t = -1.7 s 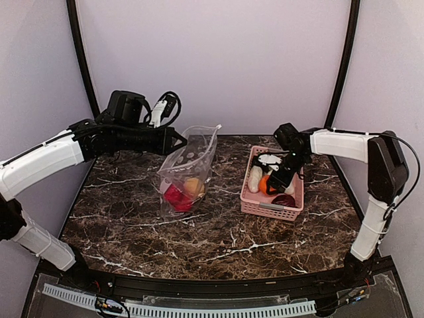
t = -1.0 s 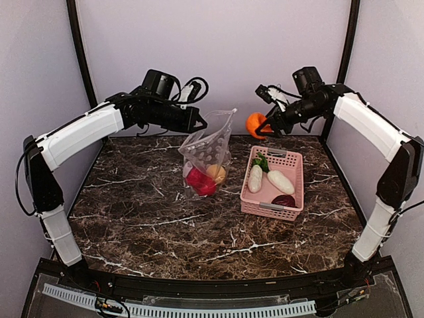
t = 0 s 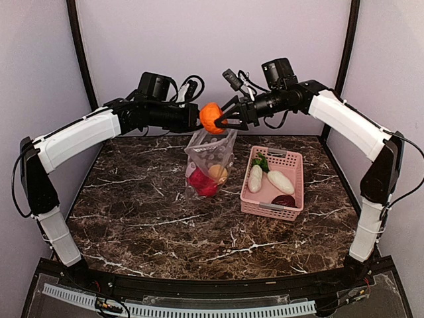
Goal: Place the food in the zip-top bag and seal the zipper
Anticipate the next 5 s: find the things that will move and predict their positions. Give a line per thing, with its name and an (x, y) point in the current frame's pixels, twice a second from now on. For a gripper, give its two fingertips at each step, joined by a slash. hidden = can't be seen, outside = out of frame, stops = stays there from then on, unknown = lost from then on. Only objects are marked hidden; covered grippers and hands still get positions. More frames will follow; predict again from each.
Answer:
clear zip-top bag: (209, 158) (209, 158) (208, 159) (207, 157) (202, 156) stops
orange fruit: (213, 118) (214, 121) (215, 128) (210, 160) (206, 170) stops
dark red fruit: (284, 202) (284, 202) (284, 202) (284, 202) (284, 202) (284, 202) (284, 202) (284, 202) (284, 202) (283, 201) (276, 186)
bright red fruit: (203, 182) (203, 184) (204, 186) (200, 186) (194, 184) stops
yellow potato: (218, 174) (219, 177) (219, 179) (213, 176) (208, 174) stops
robot's left gripper: (210, 123)/(210, 123) (206, 124)/(206, 124) (204, 124)/(204, 124) (204, 121)/(204, 121) (204, 121)/(204, 121) (198, 122)/(199, 122) stops
robot's right gripper: (217, 124)/(217, 116) (215, 130)/(217, 122) (216, 131)/(220, 122) (215, 135)/(223, 125) (220, 126)/(229, 114) (271, 122)/(281, 113) (285, 166)/(291, 155) (290, 190)/(293, 177) (287, 205)/(289, 191) (286, 208)/(288, 197) (285, 202)/(287, 191)

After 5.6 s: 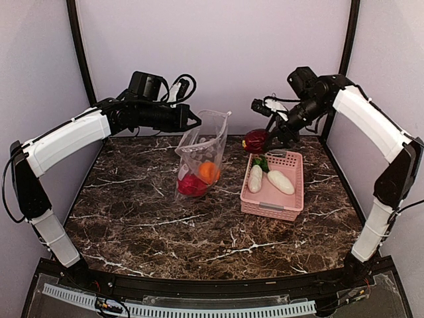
dark red fruit: (256, 141) (232, 104) (215, 109) (206, 132) (201, 152) (201, 169) stops
robot's right gripper: (263, 148)/(265, 136) (238, 112)/(241, 99) (220, 117)/(223, 106) (214, 139)/(216, 127) (208, 154)/(212, 133) (209, 146)/(215, 124) (219, 129)/(226, 107) (255, 126)/(264, 111) (271, 162)/(278, 153) (269, 175)/(277, 168) (272, 178)/(279, 173)

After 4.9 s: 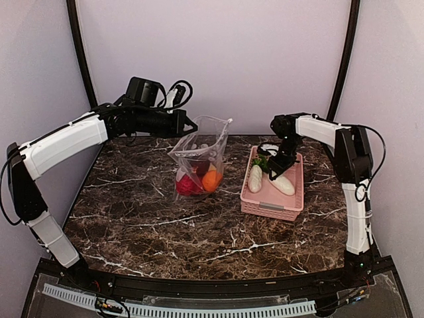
white radish with large leaves: (277, 179) (273, 147) (258, 106) (241, 83) (213, 93) (207, 103) (209, 142) (211, 165) (210, 170) (209, 171) (204, 166)
robot's right gripper: (271, 179)/(279, 174) (271, 152)/(278, 147) (260, 110)/(266, 107) (246, 85)/(246, 83) (217, 93)/(218, 92) (209, 104)/(210, 102) (212, 115)/(213, 110) (227, 111)/(226, 97) (215, 142)/(213, 132) (213, 159)/(211, 153) (206, 140)/(206, 139)

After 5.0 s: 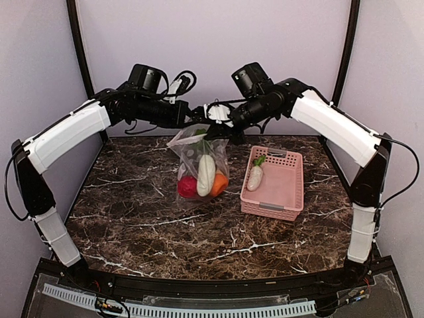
clear zip-top bag: (200, 161) (187, 158) (189, 158) (189, 158) (188, 158) (189, 159) (189, 161) (190, 162) (190, 161) (192, 161) (194, 160)
orange fruit: (217, 184) (196, 176) (195, 180) (194, 180) (194, 181) (194, 181) (194, 182) (194, 183) (194, 183) hidden hidden
white radish with large leaves: (205, 166) (191, 163) (193, 169) (193, 169) (192, 169) (192, 170) (193, 171) (194, 172) (195, 171) stops
white radish with small leaves: (256, 175) (256, 175) (256, 175) (256, 175) (256, 175) (256, 175) (256, 175) (257, 175) (266, 148) (248, 118) (227, 98)
bright red fruit: (189, 186) (170, 177) (169, 182) (169, 182) (168, 182) (168, 182) (169, 183) (169, 184) (169, 184) (171, 184) (173, 184)
robot's left gripper: (197, 121)/(198, 121) (191, 125)/(191, 125) (191, 128)/(191, 128) (191, 129)/(191, 129) (189, 129)/(189, 129) (188, 132)/(188, 132) (189, 134)/(189, 134) (189, 135)/(190, 135) (191, 133)/(191, 133) (196, 132)/(196, 132) (196, 130)/(197, 130)
robot's right gripper: (206, 139)/(206, 139) (208, 141)/(207, 123) (256, 148)/(264, 143) (260, 159)/(269, 160) (257, 166)/(267, 170) (256, 167)/(266, 172) (254, 169)/(264, 175) (254, 170)/(262, 175) (264, 143)/(271, 147) (249, 106)/(255, 108) (225, 94)/(230, 94)

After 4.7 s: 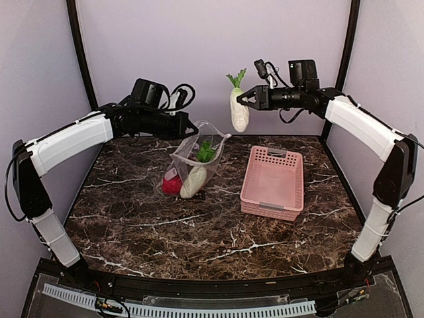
clear zip-top bag: (193, 161) (194, 159) (195, 156) (197, 153) (196, 151) (195, 152) (193, 168) (194, 169) (194, 170) (196, 169) (198, 169)
orange fruit: hidden hidden hidden hidden hidden hidden (204, 202) (205, 203) (205, 203) (209, 203) (214, 201)
white radish with large leaves: (197, 172) (199, 168) (203, 163) (205, 159) (205, 157) (203, 161) (200, 184) (201, 185) (201, 186) (203, 185) (205, 182)
white radish with small leaves: (239, 104) (221, 97) (214, 102) (205, 125) (204, 152) (200, 158) (189, 182) (189, 182) (188, 183) (190, 179) (190, 176)
bright red fruit: (172, 184) (175, 184) (182, 183) (187, 182) (186, 180) (182, 178) (175, 193) (175, 194) (175, 195) (179, 195) (184, 195)
yellow potato: hidden hidden hidden hidden hidden hidden (213, 191) (213, 191) (213, 191) (218, 191) (223, 191)
robot's left gripper: (197, 132)/(197, 131) (197, 128)/(197, 128) (194, 119)/(195, 118) (192, 116)/(192, 116) (188, 116)/(188, 116) (197, 98)/(197, 98) (193, 129)/(193, 129) (194, 133)/(194, 133) (193, 133)/(193, 133) (185, 131)/(191, 133) (194, 103)/(202, 114)
robot's right gripper: (238, 100)/(243, 100) (218, 95)/(224, 95) (211, 97)/(219, 97) (200, 114)/(209, 113) (193, 119)/(212, 114) (257, 96)/(260, 92) (246, 133)/(244, 126) (233, 157)/(230, 150) (231, 155)/(230, 153) (230, 140)/(230, 140) (228, 145)/(228, 145)

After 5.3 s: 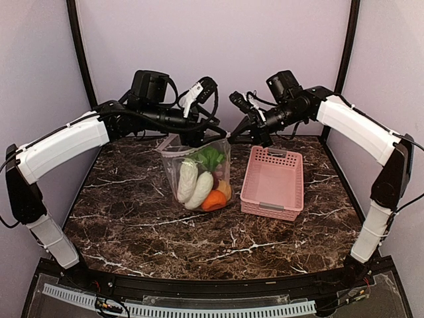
clear zip-top bag: (198, 170) (199, 170) (200, 171) (201, 171) (202, 172) (202, 172) (202, 172) (204, 171) (211, 171) (215, 172) (217, 172)
orange fruit: (213, 200) (213, 201) (215, 203) (216, 203) (217, 204) (217, 204) (218, 204) (220, 202) (225, 200) (227, 200) (230, 199)
white radish with large leaves: (203, 181) (204, 181) (205, 182) (206, 182) (207, 183) (207, 184) (207, 184) (211, 181) (218, 180) (223, 180) (227, 180)
white radish with small leaves: (188, 176) (188, 176) (189, 176) (190, 176) (191, 178) (191, 179) (191, 179) (197, 177) (207, 177) (211, 179) (215, 179)
bright red fruit: hidden hidden hidden hidden hidden hidden hidden (190, 199) (193, 199) (196, 200) (200, 201)
robot's left gripper: (218, 123)/(225, 134) (224, 124)/(227, 134) (226, 132)/(229, 139) (227, 135)/(227, 136) (227, 136)/(228, 138) (227, 136)/(229, 140) (228, 138)/(229, 140) (216, 137)/(217, 139) (195, 147)/(196, 149) (174, 155)/(175, 157) (165, 158)/(173, 169)
robot's right gripper: (229, 142)/(229, 141) (231, 142)/(231, 142) (231, 142)/(231, 142) (232, 141)/(231, 141) (231, 143)/(230, 140) (230, 142)/(230, 142) (230, 142)/(230, 142) (240, 136)/(240, 136) (253, 136)/(253, 136) (257, 135)/(257, 135) (261, 134)/(261, 134)

